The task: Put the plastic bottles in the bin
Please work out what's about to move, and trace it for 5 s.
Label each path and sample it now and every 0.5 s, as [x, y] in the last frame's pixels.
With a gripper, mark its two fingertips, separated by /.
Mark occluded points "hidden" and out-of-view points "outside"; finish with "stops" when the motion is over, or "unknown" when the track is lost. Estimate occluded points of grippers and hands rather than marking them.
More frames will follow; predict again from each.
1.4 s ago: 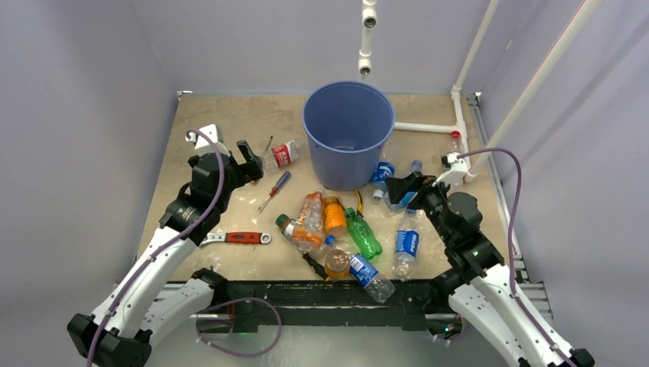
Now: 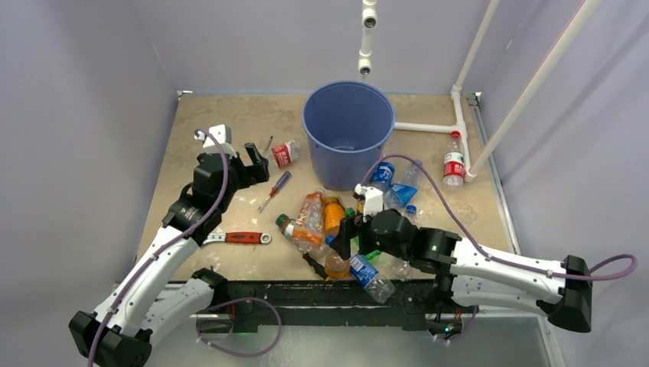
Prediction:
orange juice bottle with white label: [338, 265] [337, 265] [337, 265] [336, 265] [310, 205] [323, 184] [332, 170] [322, 168] [317, 166] [320, 161] [315, 132]
robot's left gripper: [235, 166]/[266, 160] [236, 166]/[267, 161] [237, 166]/[268, 161] [237, 166]/[268, 161] [233, 153]/[263, 147] [268, 141]/[284, 155] [284, 141]/[279, 163] [292, 142]/[283, 161] [303, 152]/[297, 162] [304, 151]/[301, 157] [294, 121]/[295, 128]
robot's right gripper: [331, 243]/[355, 231] [325, 266]/[348, 248] [328, 268]/[351, 253] [329, 266]/[346, 254] [307, 212]/[324, 199] [331, 178]/[340, 165] [342, 183]/[342, 167] [333, 178]/[332, 164] [327, 176]/[326, 163] [331, 179]/[329, 160] [347, 181]/[355, 161]

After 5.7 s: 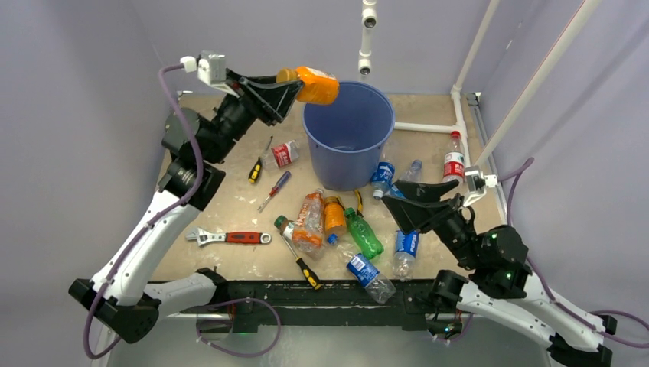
orange juice bottle with white label: [309, 85] [347, 79] [336, 109] hidden hidden hidden hidden hidden hidden hidden hidden
green plastic bottle: [363, 234] [363, 234] [363, 234] [363, 234] [363, 234] [363, 234] [363, 234] [362, 235] [361, 231] [359, 215] [351, 206]
robot's left gripper: [290, 75]/[300, 79] [332, 63]/[347, 69] [331, 93]/[345, 99] [320, 99]/[354, 109] [237, 125]/[272, 129] [247, 174]/[279, 176] [253, 177]/[284, 179] [254, 177]/[285, 179] [254, 177]/[285, 179] [252, 175]/[283, 176] [277, 143]/[299, 157]
robot's right gripper: [383, 194]/[395, 180] [362, 192]/[383, 184] [368, 188]/[392, 184] [375, 188]/[399, 189] [334, 214]/[358, 202] [333, 240]/[358, 232] [350, 227]/[377, 227] [351, 231]/[375, 231] [350, 230]/[371, 230] [344, 215]/[363, 208] [344, 213]/[353, 195]

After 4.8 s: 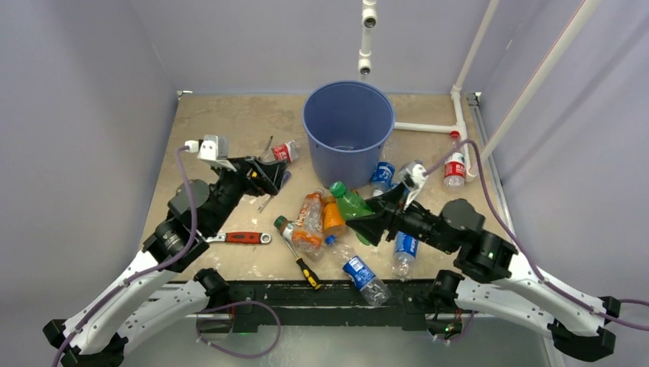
green plastic bottle: [354, 211] [348, 200] [349, 194] [340, 197] [342, 198] [338, 192] [318, 138] [341, 99] [330, 102] hidden hidden
robot's left gripper: [258, 156]/[287, 159] [316, 146]/[328, 171] [334, 150]/[341, 176] [344, 158]/[348, 179] [348, 168]/[350, 177] [343, 163]/[346, 173] [309, 108]/[318, 115] [338, 66]/[350, 72] [331, 71]/[341, 75] [340, 94]/[357, 101] [317, 85]/[345, 95]
robot's right gripper: [346, 218]/[358, 202] [343, 208]/[351, 189] [343, 202]/[350, 183] [332, 203]/[340, 185] [335, 203]/[343, 185] [334, 209]/[346, 183] [360, 213]/[374, 189] [361, 205]/[382, 194] [365, 203]/[390, 199] [365, 207]/[389, 205] [363, 210]/[388, 207]

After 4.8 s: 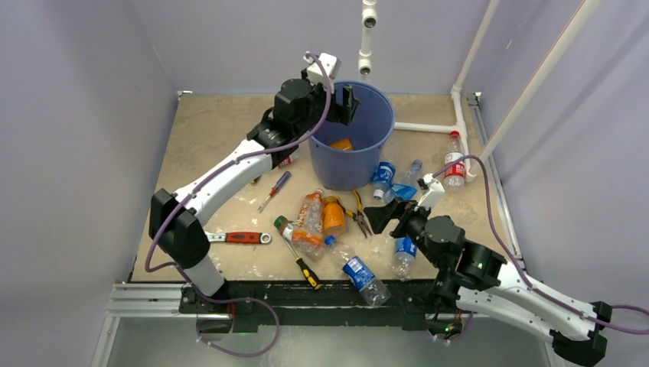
clear Pepsi bottle with blue cap: [358, 273] [359, 275] [360, 277] [361, 279] [359, 275] [350, 258] [342, 232] [330, 224] [323, 224] [317, 230] [312, 235]
robot's left gripper: [334, 90]/[359, 101] [256, 124]/[286, 130] [257, 165]/[285, 171] [260, 166]/[287, 173] [261, 167]/[288, 173] [255, 167]/[282, 173] [248, 162]/[276, 177] [291, 177]/[303, 207] [308, 191]/[311, 210] [310, 198]/[312, 208] [305, 200]/[306, 211]
robot's right gripper: [365, 208]/[390, 206] [340, 228]/[364, 219] [329, 263]/[353, 250] [343, 277]/[369, 265] [345, 277]/[365, 268] [333, 259]/[350, 250] [327, 237]/[337, 225] [316, 230]/[326, 216] [310, 232]/[319, 217] [305, 238]/[314, 223] [294, 244]/[311, 214]

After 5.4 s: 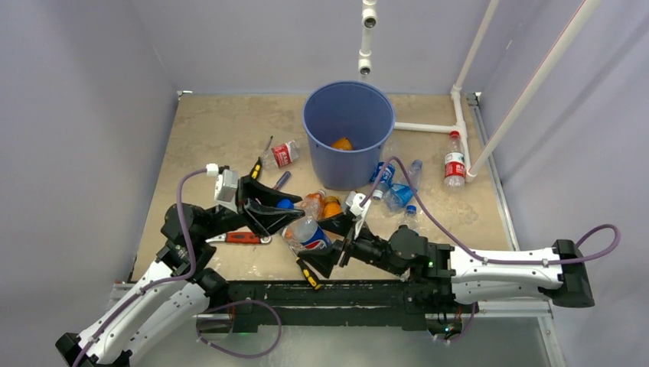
clear Pepsi bottle with blue cap: [310, 235] [306, 227] [315, 164] [329, 86] [339, 104] [340, 120] [340, 140] stops
robot's left gripper: [302, 198]/[304, 209] [293, 191]/[296, 202] [283, 117]/[291, 127] [315, 48]/[326, 55] [323, 65]/[333, 70] [330, 79]/[352, 86] [263, 68]/[299, 77] [243, 154]/[276, 157] [244, 160]/[276, 164] [249, 165]/[281, 169] [251, 165]/[282, 170]
robot's right gripper: [298, 253]/[314, 224] [315, 264]/[326, 235] [328, 263]/[335, 234] [331, 250]/[343, 225] [339, 236]/[357, 220] [345, 237]/[366, 227] [363, 236]/[376, 227] [320, 255]/[344, 240] [319, 249]/[342, 239] [327, 219]/[353, 218] [328, 219]/[351, 219]

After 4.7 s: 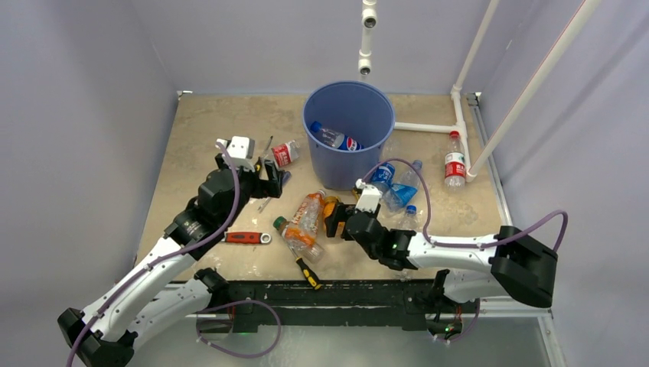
plain orange juice bottle: [335, 216] [337, 217] [333, 218] [330, 219] [328, 217] [328, 209] [326, 207] [324, 208] [322, 208] [317, 195] [324, 122]
robot's left gripper: [252, 166]/[283, 170] [251, 166]/[282, 170] [252, 166]/[283, 170] [248, 162]/[278, 165] [272, 147]/[293, 169] [302, 158]/[310, 185] [319, 172]/[320, 195] [324, 183]/[324, 196] [323, 183]/[324, 194] [317, 170]/[321, 181] [305, 88]/[318, 98]
robot's right gripper: [326, 218]/[351, 218] [327, 220]/[348, 219] [331, 224]/[348, 224] [329, 246]/[340, 235] [325, 231]/[334, 213] [330, 224]/[338, 205] [323, 225]/[331, 206] [323, 225]/[331, 206] [321, 227]/[329, 206] [320, 231]/[332, 205] [358, 227]/[369, 210]

